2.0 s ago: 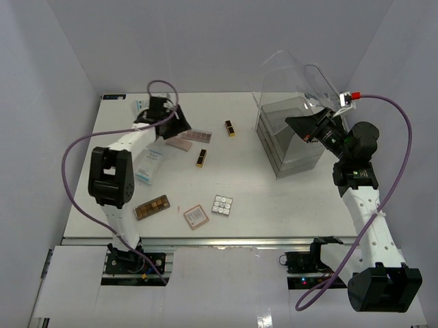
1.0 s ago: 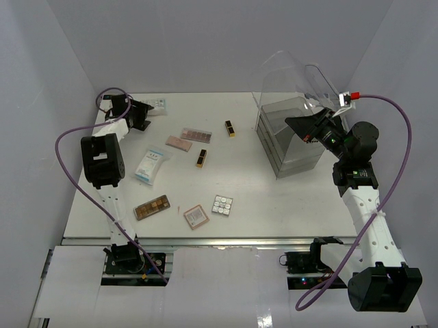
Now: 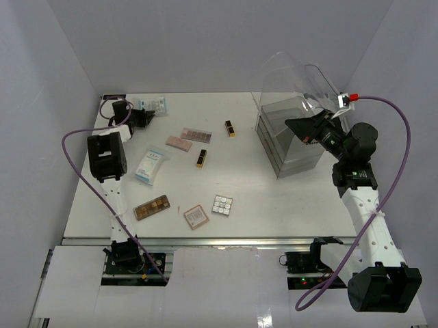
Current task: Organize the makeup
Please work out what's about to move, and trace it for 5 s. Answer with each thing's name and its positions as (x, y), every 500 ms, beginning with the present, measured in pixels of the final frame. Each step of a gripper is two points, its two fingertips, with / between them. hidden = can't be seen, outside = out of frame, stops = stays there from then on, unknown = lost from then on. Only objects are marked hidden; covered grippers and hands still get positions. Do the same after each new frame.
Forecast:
white and blue cotton pad packet: (152, 106) (181, 120) (221, 135) (253, 143) (267, 130) (279, 126) (285, 125) (290, 123) (287, 129) stops
robot's left gripper: (154, 114)/(154, 112) (174, 115)/(174, 115) (217, 135)/(217, 135) (245, 142)/(245, 142) (260, 129)/(260, 129) (273, 126)/(273, 126) (280, 126)/(280, 126) (288, 124)/(288, 124) (290, 125)/(291, 120) (277, 135)/(280, 131) (219, 152)/(225, 146)

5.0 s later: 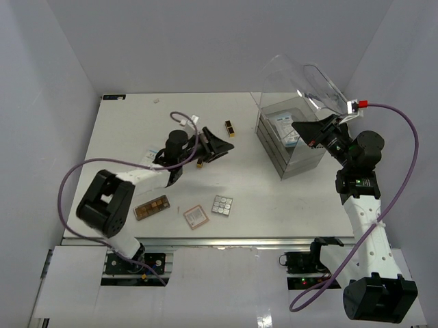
white and blue cotton pad packet: (149, 166) (149, 166) (149, 166) (148, 166) (156, 158) (217, 142) (260, 136) (278, 131) (285, 120) (293, 123) (292, 126)
robot's left gripper: (226, 150)/(232, 145) (155, 156)/(169, 144) (151, 162)/(169, 164) (143, 164)/(156, 167) (154, 163)/(154, 163) (207, 132)/(207, 132) (252, 139)/(252, 139) (275, 135)/(275, 135) (281, 121)/(281, 121) (285, 123)/(285, 116) (283, 127)/(284, 120)

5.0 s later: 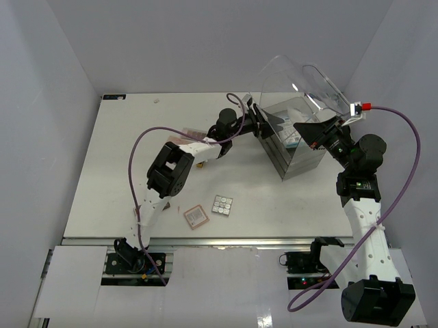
clear curved organizer lid: (292, 92) (292, 92) (292, 92) (292, 93) (289, 98) (291, 115) stops
robot's left gripper: (282, 128)/(284, 121) (260, 138)/(262, 132) (260, 132)/(262, 126) (266, 121)/(268, 115) (265, 122)/(267, 116) (253, 145)/(256, 139) (255, 144)/(258, 138) (262, 141)/(265, 136) (267, 140)/(269, 136) (269, 137)/(269, 137) (255, 144)/(255, 144)
robot's right gripper: (296, 123)/(296, 123) (296, 123)/(296, 123) (296, 123)/(296, 123) (297, 123)/(297, 123) (297, 138)/(307, 136) (299, 156)/(312, 148) (285, 170)/(299, 154) (288, 171)/(299, 157) stops

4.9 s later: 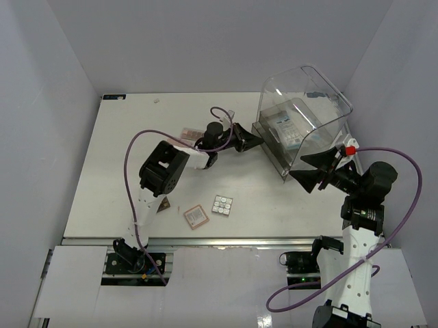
black and gold lipstick: hidden (230, 128) (230, 128) (230, 128) (230, 128) (230, 128) (230, 128) (230, 128) (221, 128) (215, 118) (248, 141)
clear plastic drawer: (287, 141) (273, 147) (268, 150) stops
robot's left gripper: (262, 141)/(262, 141) (243, 150)/(244, 149) (238, 153)/(242, 149) (202, 139)/(211, 137) (165, 152)/(184, 156) (157, 156)/(177, 159) (155, 156)/(176, 159) (155, 156)/(176, 159) (156, 156)/(177, 160) (157, 158)/(177, 160) (165, 163)/(183, 165)
robot's right gripper: (290, 170)/(301, 156) (291, 167)/(301, 154) (291, 166)/(302, 153) (263, 168)/(272, 151) (210, 145)/(222, 128) (210, 131)/(227, 118) (222, 127)/(238, 118) (223, 130)/(233, 124) (219, 129)/(223, 127) (204, 122)/(207, 119) (241, 139)/(246, 134)

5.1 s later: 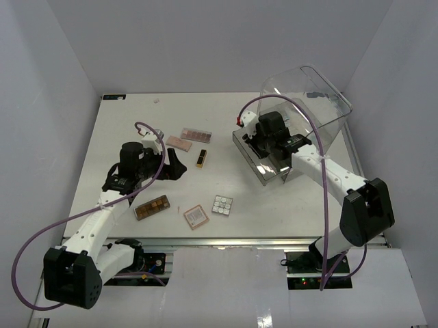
black and gold lipstick: (255, 147) (259, 150) (261, 159) (262, 162) stops
black and gold lipstick: (201, 158) (201, 158) (201, 158) (201, 158) (201, 158) (207, 152) (233, 136) (255, 134) (259, 145) (260, 148) hidden
robot's left gripper: (168, 165)/(186, 168) (172, 168)/(188, 170) (180, 170)/(196, 171) (195, 161)/(209, 162) (194, 156)/(207, 158) (201, 160)/(206, 161) (238, 133)/(242, 132) (252, 135)/(257, 133) (250, 133)/(257, 131) (195, 143)/(206, 146) (174, 162)/(189, 166)
robot's right gripper: (253, 149)/(257, 145) (258, 148)/(262, 143) (259, 156)/(264, 150) (251, 169)/(262, 149) (266, 175)/(277, 155) (273, 183)/(282, 160) (278, 182)/(289, 159) (279, 182)/(291, 160) (278, 183)/(289, 162) (253, 183)/(256, 168) (233, 165)/(235, 161)

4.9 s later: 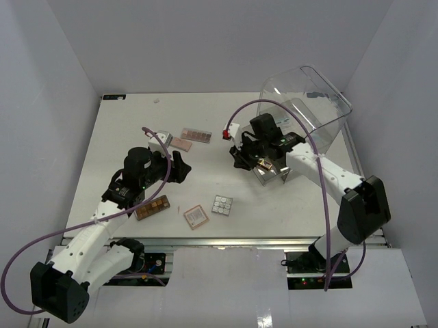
clear plastic drawer: (268, 150) (268, 150) (288, 141) (292, 139) stops
clear plastic drawer: (289, 146) (289, 146) (290, 146) (291, 145) (292, 145) (292, 145) (293, 144) (286, 147) (273, 154) (267, 158) (267, 158)
robot's left gripper: (176, 162)/(191, 167) (172, 161)/(189, 166) (173, 161)/(189, 166) (193, 165)/(206, 169) (239, 166)/(247, 164) (265, 157)/(273, 153) (272, 152)/(276, 150) (272, 151)/(273, 151) (249, 162)/(251, 162) (236, 160)/(245, 158) (186, 137)/(205, 142)
robot's right gripper: (234, 166)/(236, 162) (239, 166)/(243, 160) (253, 161)/(266, 146) (252, 162)/(265, 146) (268, 192)/(274, 167) (275, 187)/(284, 165) (276, 188)/(285, 166) (278, 186)/(287, 164) (278, 186)/(288, 164) (275, 195)/(281, 172) (247, 209)/(243, 186)

